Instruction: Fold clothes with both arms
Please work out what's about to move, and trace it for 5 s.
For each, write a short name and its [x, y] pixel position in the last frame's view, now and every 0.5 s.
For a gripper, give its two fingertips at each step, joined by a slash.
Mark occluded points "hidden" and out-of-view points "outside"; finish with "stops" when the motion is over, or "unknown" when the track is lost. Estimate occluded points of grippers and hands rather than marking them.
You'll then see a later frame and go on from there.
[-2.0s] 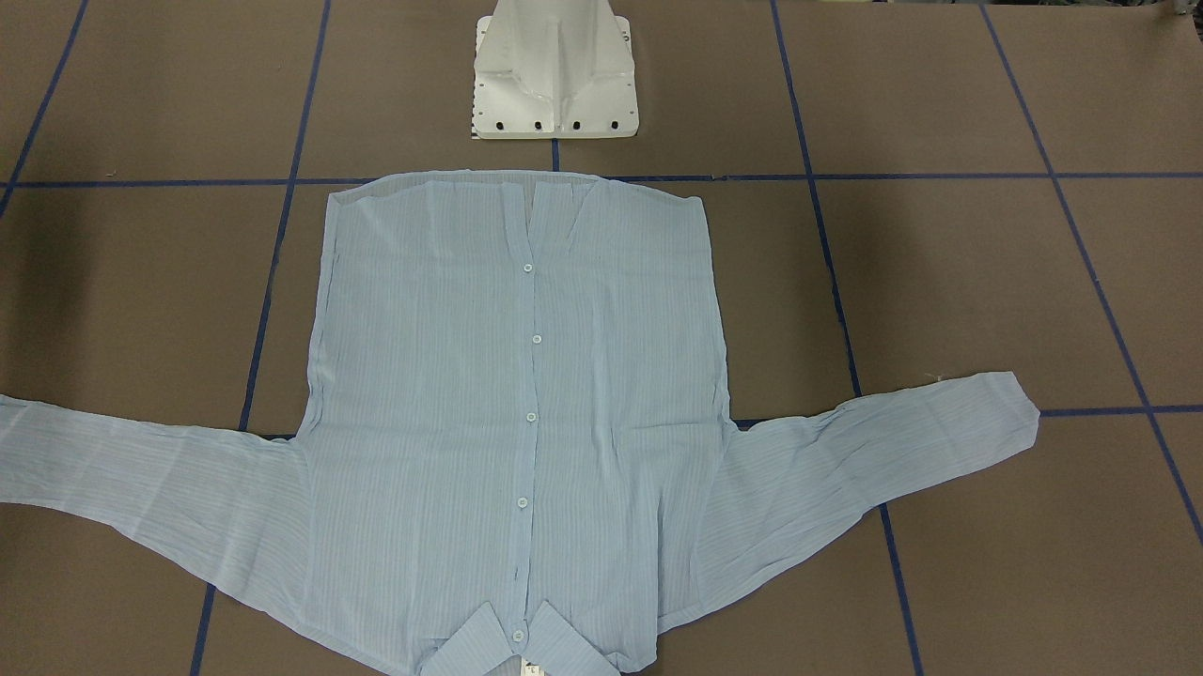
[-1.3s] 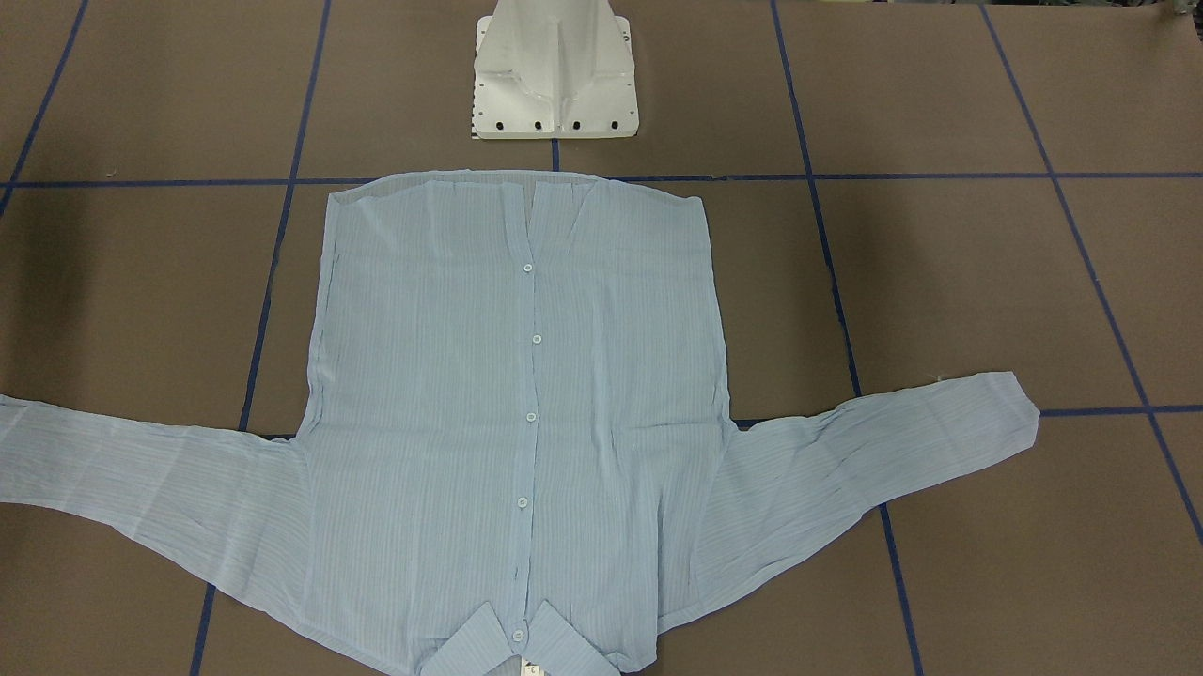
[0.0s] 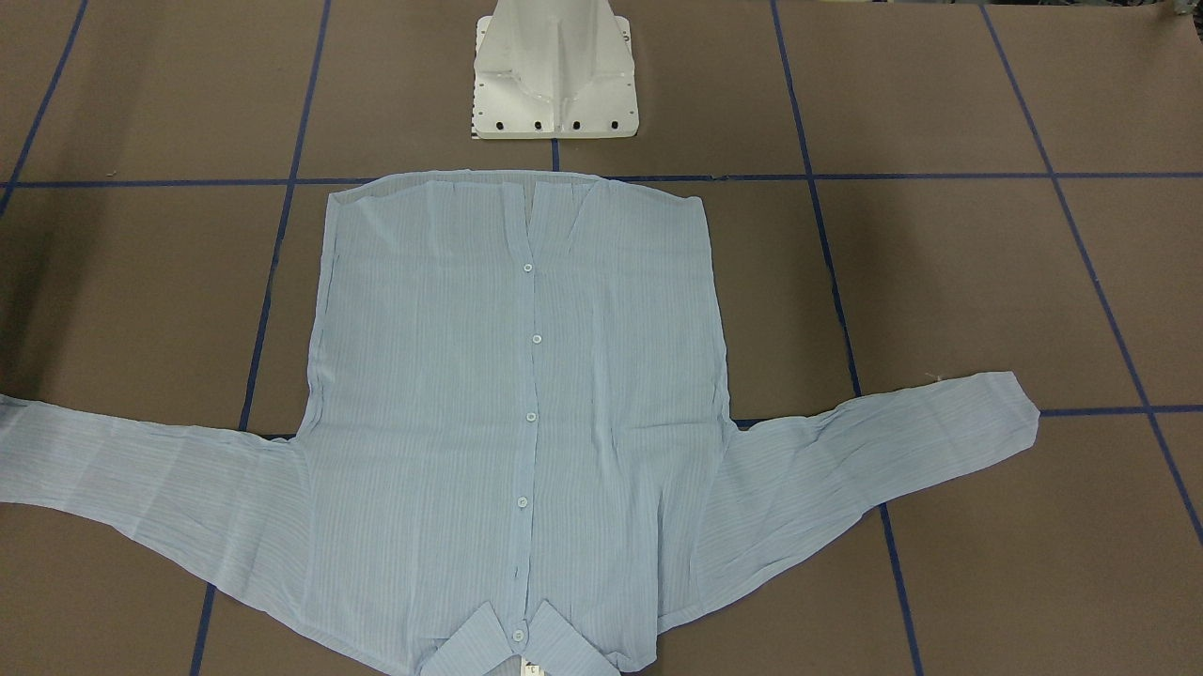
light blue button-up shirt: [517, 434] [517, 434] [517, 434] [517, 434] [517, 434] [517, 434] [523, 434] [539, 434] [554, 434] [566, 434] [568, 434]
robot's left gripper: outside outside outside outside outside outside outside outside outside outside outside/[1177, 307]
robot's right gripper: outside outside outside outside outside outside outside [109, 472]/[108, 472] [371, 501]/[370, 501] [571, 506]/[571, 506] [617, 494]/[615, 493]

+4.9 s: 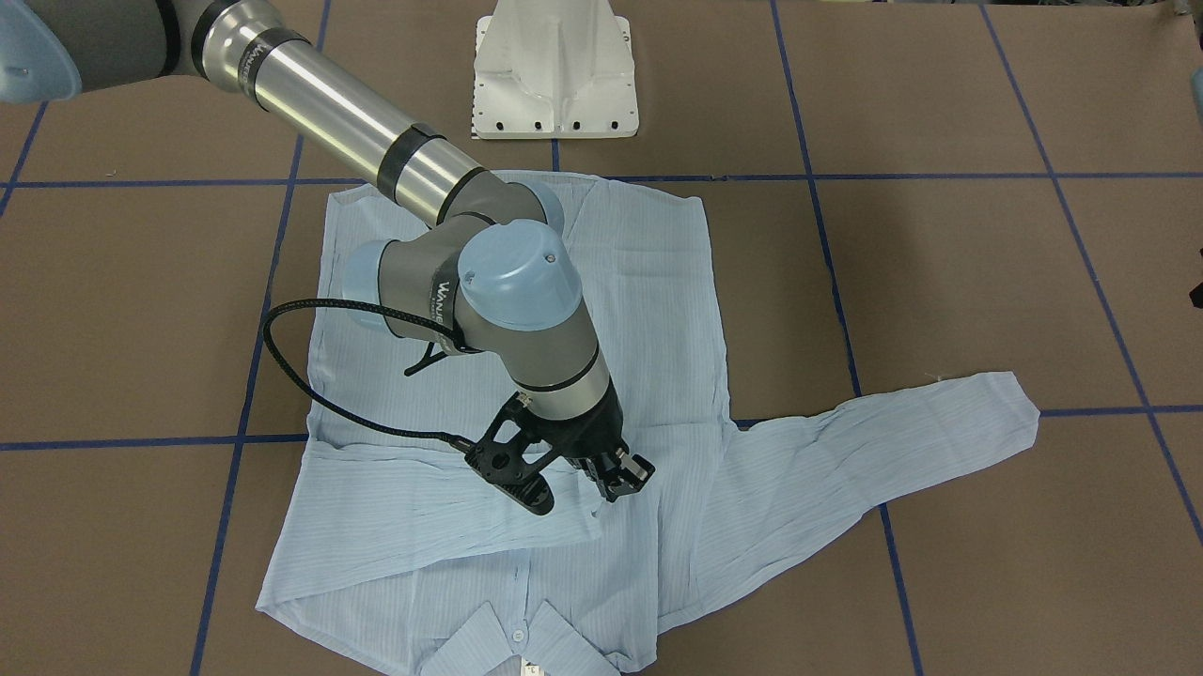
light blue button-up shirt: [568, 434] [568, 434] [568, 434] [568, 434] [568, 434] [564, 433] [548, 432] [531, 430] [516, 428] stops
robot's left gripper: outside/[1194, 303] [1155, 359]/[1084, 342] [1065, 405]/[1006, 397] [1059, 418]/[1006, 412] [1043, 419]/[1015, 416] [1015, 417]/[1015, 417] [944, 433]/[944, 433] [723, 412]/[723, 412] [508, 447]/[507, 447] [440, 461]/[440, 461] [397, 425]/[394, 425]
robot's right gripper: [614, 495]/[613, 494] [680, 484]/[632, 456] [654, 466]/[590, 429] [607, 474]/[546, 437] [598, 476]/[537, 439] [577, 475]/[518, 437] [421, 488]/[362, 455] [276, 495]/[214, 470] [215, 481]/[151, 461] [198, 474]/[136, 455] [175, 451]/[115, 434]

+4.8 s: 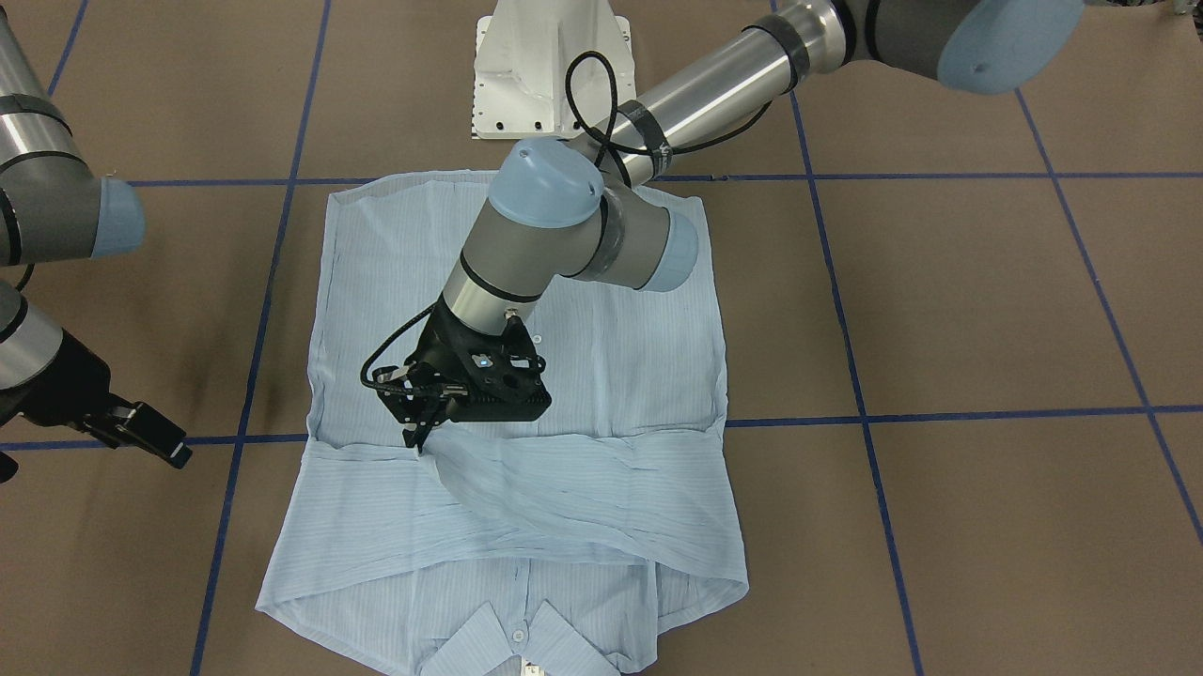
robot's left gripper: [412, 442]/[412, 442] [394, 411]/[377, 410] [501, 353]/[434, 345] [617, 305]/[558, 300] [671, 291]/[615, 286] [673, 279]/[620, 270] [673, 278]/[621, 269] [672, 276]/[619, 267] [672, 273]/[620, 263] [685, 237]/[633, 234] [719, 184]/[669, 188]
robot's right gripper: [184, 461]/[124, 443] [177, 444]/[118, 428] [299, 386]/[247, 366] [362, 262]/[315, 239] [360, 228]/[318, 201] [355, 216]/[318, 189] [350, 211]/[316, 187] [351, 207]/[323, 187] [341, 200]/[338, 197] stops

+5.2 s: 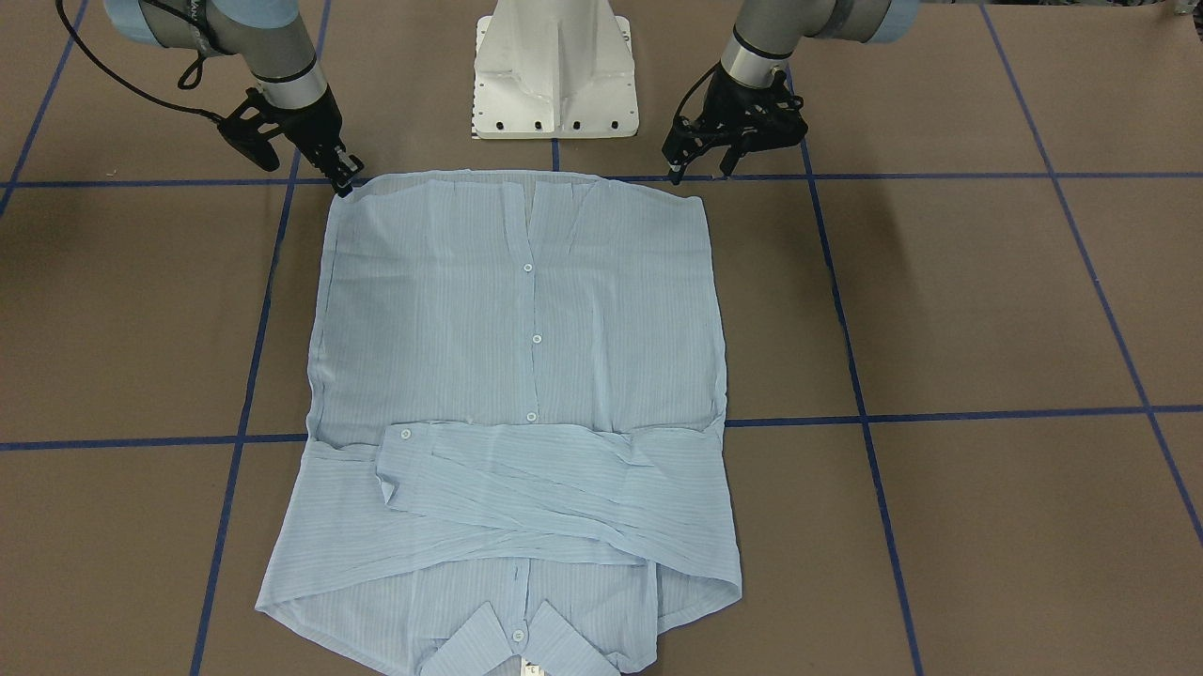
light blue button-up shirt: [511, 424] [511, 424] [511, 424] [511, 424] [511, 424] [510, 423] [509, 415] [510, 402] [512, 394] [514, 387] [517, 415]
robot's left gripper: [721, 177]/[673, 184] [720, 179]/[679, 188] [707, 191]/[674, 198] [705, 198]/[681, 204] [702, 202]/[687, 206] [693, 199]/[693, 200] [680, 160]/[680, 160] [671, 112]/[671, 112] [667, 100]/[666, 101] [686, 156]/[686, 156] [717, 258]/[717, 259]
robot's right gripper: [346, 195]/[346, 195] [345, 195]/[345, 195] [345, 195]/[345, 195] [343, 194]/[343, 194] [343, 194]/[343, 194] [343, 194]/[343, 194] [342, 180]/[342, 180] [334, 147]/[334, 147] [334, 145]/[334, 145] [315, 191]/[315, 191] [298, 284]/[298, 284]

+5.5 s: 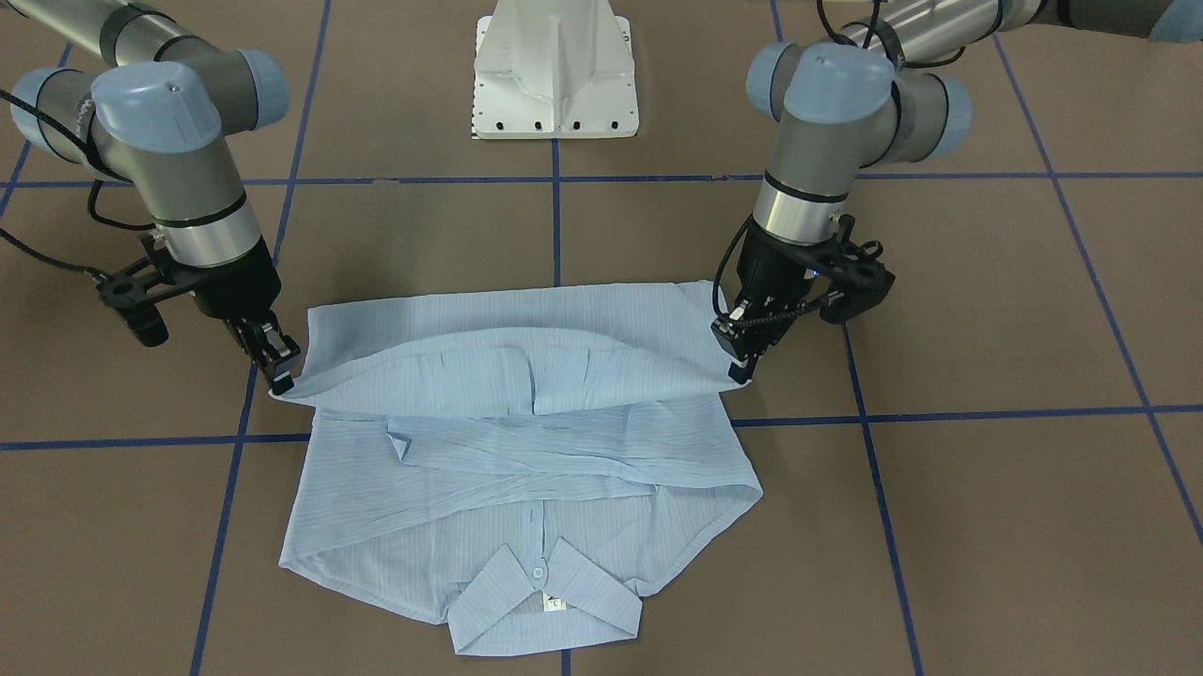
light blue button-up shirt: [521, 456] [521, 468] [521, 470] [521, 471] [521, 471] [521, 471] [521, 471] [521, 471] [521, 471] [521, 469] [503, 421]
robot's left gripper: [739, 380]/[739, 380] [765, 485]/[765, 485] [772, 520]/[772, 521] [773, 522]/[772, 522] [788, 513]/[771, 520] [795, 503]/[769, 512] [795, 502]/[770, 511] [795, 502]/[770, 510] [795, 502]/[770, 510] [793, 501]/[768, 509] [784, 427]/[761, 432]
robot's right gripper: [284, 390]/[284, 390] [262, 479]/[262, 479] [260, 534]/[260, 534] [268, 543]/[268, 543] [286, 547]/[265, 524] [306, 444]/[262, 405] [319, 401]/[281, 362] [327, 393]/[294, 358] [324, 382]/[310, 368] [324, 361]/[324, 361] [303, 292]/[303, 292]

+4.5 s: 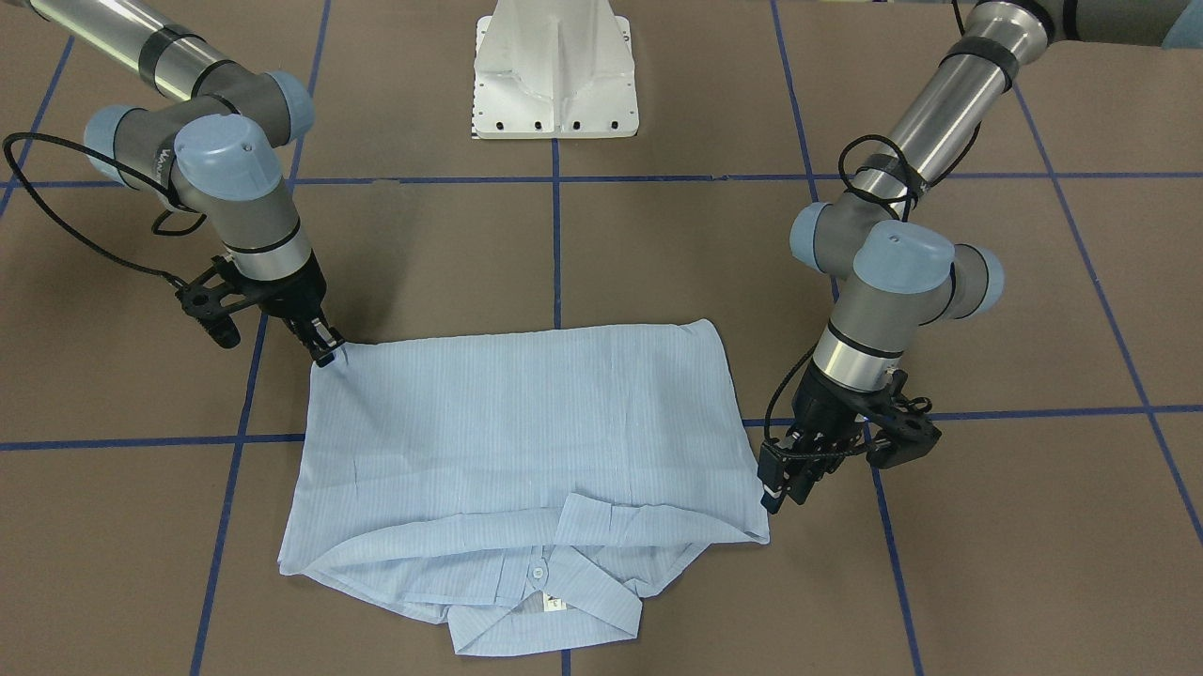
light blue button-up shirt: [521, 469] [503, 421] [485, 373] [474, 329] [471, 290] [470, 282] [470, 282] [478, 289] [495, 306] [513, 332] [531, 359]
robot's left gripper: [793, 501]/[768, 509] [784, 428]/[761, 432] [755, 327]/[734, 330] [730, 302]/[707, 303] [697, 278]/[657, 288] [673, 266]/[629, 280] [668, 276]/[631, 289] [651, 297]/[645, 299] [684, 353]/[684, 353] [684, 483]/[683, 483] [673, 543]/[671, 544]
robot's right gripper: [325, 361]/[325, 361] [303, 292]/[303, 292] [348, 205]/[348, 205] [399, 104]/[399, 104] [420, 73]/[401, 66] [419, 107]/[373, 86] [412, 126]/[366, 103] [410, 129]/[365, 106] [408, 134]/[364, 111] [411, 179]/[369, 153] [449, 241]/[406, 217]

